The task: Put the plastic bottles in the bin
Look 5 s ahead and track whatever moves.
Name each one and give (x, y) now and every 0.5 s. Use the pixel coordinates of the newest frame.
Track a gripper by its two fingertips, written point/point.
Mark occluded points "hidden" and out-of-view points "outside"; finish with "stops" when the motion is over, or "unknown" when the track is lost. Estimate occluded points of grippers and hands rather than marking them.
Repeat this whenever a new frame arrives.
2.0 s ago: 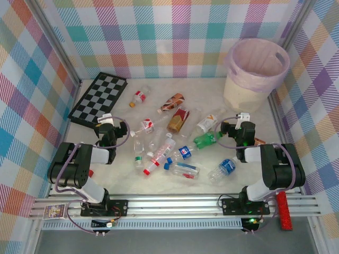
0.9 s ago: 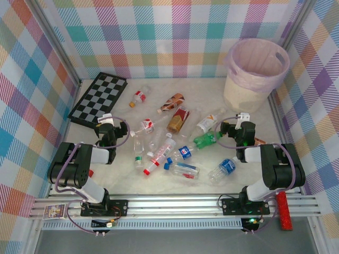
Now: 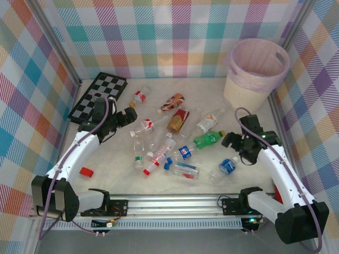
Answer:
clear water bottle with blue label and white cap: (222, 170) (222, 170) (225, 168) (234, 141) (246, 76) (260, 53) (260, 51) (256, 58) hidden hidden hidden
clear bottle with green label: (139, 152) (139, 152) (139, 152) (139, 152) (139, 152) (139, 152) (139, 152) (139, 152) (139, 152) (138, 150) (144, 133)
robot's left gripper: (118, 118)/(133, 110) (125, 126)/(141, 118) (130, 130)/(145, 122) (132, 131)/(148, 124) (131, 133)/(147, 126) (131, 139)/(146, 133) (133, 143)/(147, 138) (134, 148)/(149, 143) (134, 151)/(148, 148) (137, 150)/(146, 147) (147, 124)/(156, 124)
robot's right gripper: (230, 143)/(248, 154) (218, 167)/(233, 178) (220, 169)/(230, 177) (226, 142)/(237, 147) (243, 77)/(254, 81) (258, 52)/(267, 57) (259, 54)/(269, 58) (254, 60)/(268, 65) (256, 56)/(275, 62) (247, 57)/(267, 64) (187, 113)/(200, 117)

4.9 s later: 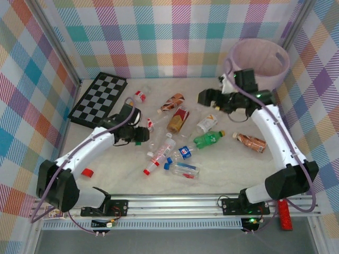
clear bottle with green label: (139, 135) (165, 123) (167, 122) (176, 118) (218, 77) (243, 56) hidden hidden hidden hidden hidden
robot's left gripper: (139, 133)/(148, 133) (164, 124)/(170, 125) (168, 121)/(173, 123) (163, 118)/(175, 122) (151, 116)/(167, 118) (135, 125)/(152, 120) (125, 114)/(140, 106) (126, 97)/(142, 93) (130, 96)/(145, 97) (132, 98)/(144, 99) (135, 100)/(143, 101)
robot's right gripper: (200, 100)/(215, 104) (173, 113)/(183, 118) (166, 111)/(174, 116) (170, 111)/(177, 115) (218, 72)/(226, 78) (254, 33)/(265, 37) (251, 51)/(261, 53) (251, 64)/(270, 69) (250, 65)/(270, 72) (230, 101)/(244, 111) (223, 125)/(235, 137)

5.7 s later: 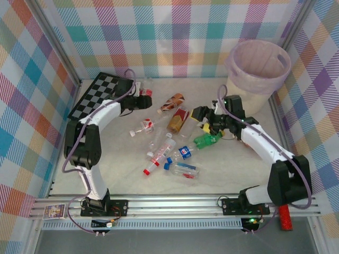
small bottle with orange cap and red label: (146, 92) (157, 100) (168, 107) (174, 111) (178, 112) (205, 91) (241, 66) (257, 62) hidden hidden hidden
robot's left gripper: (145, 100)/(152, 99) (171, 116)/(176, 115) (176, 117)/(178, 117) (177, 118)/(180, 118) (178, 120)/(182, 119) (165, 120)/(179, 120) (162, 124)/(177, 123) (161, 125)/(175, 123) (146, 123)/(162, 123) (133, 124)/(151, 125) (134, 116)/(150, 122)
robot's right gripper: (192, 116)/(202, 125) (177, 101)/(186, 107) (177, 103)/(183, 107) (175, 103)/(183, 110) (176, 105)/(182, 111) (202, 80)/(209, 85) (260, 54)/(270, 59) (262, 55)/(271, 59) (254, 68)/(263, 71) (249, 73)/(265, 78) (254, 55)/(273, 62)

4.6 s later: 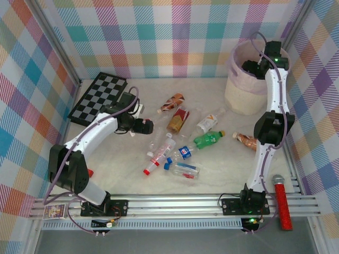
clear bottle with red-white label and white cap: (149, 125) (149, 125) (150, 125) (150, 125) (150, 125) (148, 120) (150, 108) (161, 107) (172, 106) (199, 89) (253, 47)
robot's left gripper: (133, 124)/(151, 126) (134, 116)/(150, 122) (139, 117)/(152, 125) (140, 121)/(149, 127) (141, 125)/(150, 131) (142, 122)/(148, 126) (143, 116)/(150, 117) (158, 123)/(164, 124) (157, 122)/(168, 123) (155, 117)/(168, 119) (155, 118)/(168, 120)
robot's right gripper: (248, 72)/(266, 78) (255, 53)/(274, 60) (245, 76)/(263, 85) (236, 100)/(252, 110) (235, 100)/(250, 111) (225, 98)/(239, 108) (178, 97)/(190, 105) (164, 99)/(174, 105) (168, 99)/(175, 103) (205, 65)/(212, 69) (269, 25)/(279, 30)

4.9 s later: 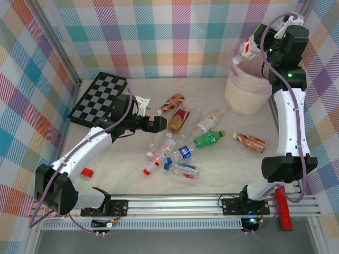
clear bottle with red-white label and white cap: (252, 46) (257, 55) hidden hidden hidden hidden hidden hidden hidden hidden hidden
robot's left gripper: (155, 118)/(168, 120) (154, 118)/(168, 120) (150, 122)/(165, 122) (149, 121)/(165, 123) (149, 122)/(165, 123) (151, 115)/(167, 118) (152, 102)/(164, 107) (158, 101)/(168, 106) (164, 106)/(170, 110) (163, 108)/(167, 110) (165, 104)/(170, 105)
robot's right gripper: (265, 27)/(276, 32) (265, 36)/(277, 39) (252, 57)/(262, 59) (248, 70)/(260, 75) (245, 66)/(262, 73) (258, 51)/(277, 60) (243, 65)/(259, 75) (230, 93)/(241, 102) (227, 103)/(238, 114) (224, 105)/(233, 117) (188, 97)/(200, 105)

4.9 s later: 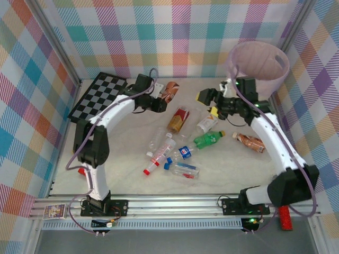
brown coffee bottle: (168, 95) (175, 111) (178, 112) (206, 90) (235, 69) (261, 49) hidden hidden hidden hidden hidden
robot's left gripper: (162, 103)/(167, 104) (173, 121)/(177, 120) (176, 120)/(180, 119) (178, 121)/(184, 120) (174, 116)/(185, 115) (163, 125)/(178, 125) (149, 139)/(165, 141) (145, 146)/(161, 147) (147, 144)/(160, 145) (148, 146)/(160, 146) (151, 143)/(159, 143)
robot's right gripper: (198, 98)/(210, 108) (177, 99)/(190, 107) (180, 102)/(188, 108) (183, 102)/(189, 106) (211, 76)/(217, 80) (268, 43)/(277, 47) (258, 61)/(266, 64) (249, 66)/(265, 73) (254, 61)/(273, 68) (240, 77)/(256, 87) (226, 101)/(238, 112)

